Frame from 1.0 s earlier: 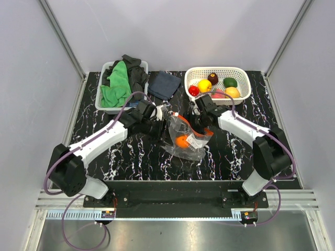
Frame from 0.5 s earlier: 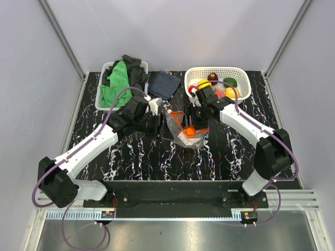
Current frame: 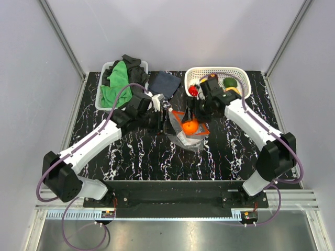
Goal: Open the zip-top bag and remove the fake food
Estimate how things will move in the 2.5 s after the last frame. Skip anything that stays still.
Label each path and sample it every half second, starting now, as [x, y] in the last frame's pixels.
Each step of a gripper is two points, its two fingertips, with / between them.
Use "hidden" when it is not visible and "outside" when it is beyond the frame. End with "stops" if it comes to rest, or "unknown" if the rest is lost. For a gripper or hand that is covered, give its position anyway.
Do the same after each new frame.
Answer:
clear zip-top bag: [188, 131] [195, 121] [201, 120] stops
fake orange: [191, 126] [210, 89] [224, 80] [222, 84] [220, 86] [220, 86]
robot's right gripper: [185, 122]/[196, 123] [205, 84]/[216, 88] [222, 75]/[230, 81] [221, 76]/[233, 85] [222, 78]/[235, 86] [203, 110]/[218, 118]

